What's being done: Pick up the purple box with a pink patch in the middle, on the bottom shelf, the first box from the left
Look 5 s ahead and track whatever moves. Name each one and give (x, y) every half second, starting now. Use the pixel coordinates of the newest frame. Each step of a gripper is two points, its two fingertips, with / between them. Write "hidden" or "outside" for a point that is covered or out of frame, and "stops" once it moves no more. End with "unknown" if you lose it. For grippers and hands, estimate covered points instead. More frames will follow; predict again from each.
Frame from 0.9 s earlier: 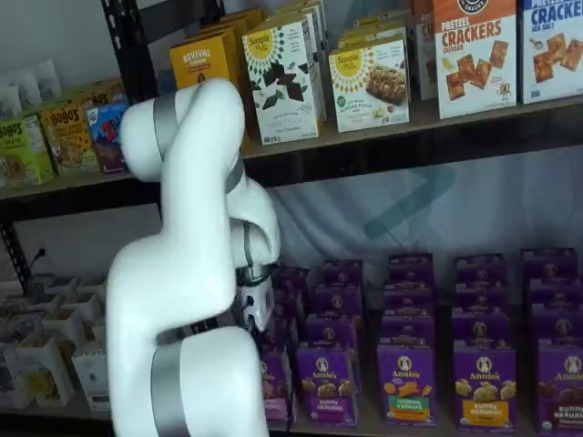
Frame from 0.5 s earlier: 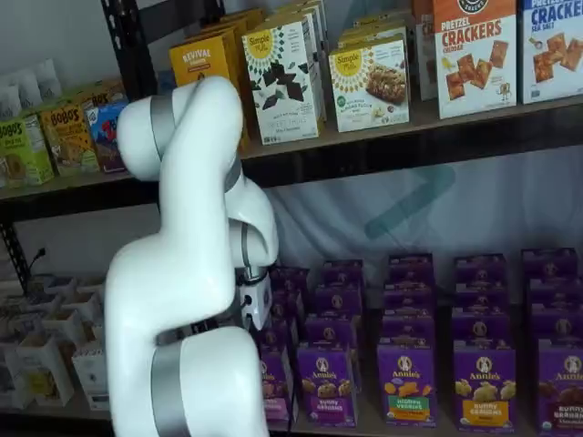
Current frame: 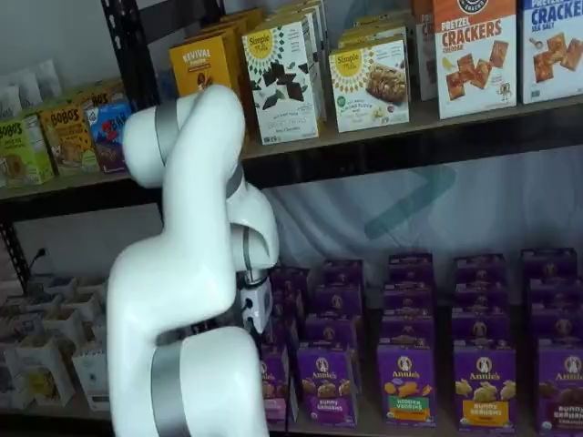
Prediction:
gripper: (258, 357)/(268, 330) (263, 359)/(273, 333) (267, 366)/(276, 340) (269, 374)/(278, 348) (268, 381)/(278, 355) (270, 381)/(277, 360) (269, 382)/(275, 364) (269, 382)/(275, 366) stops

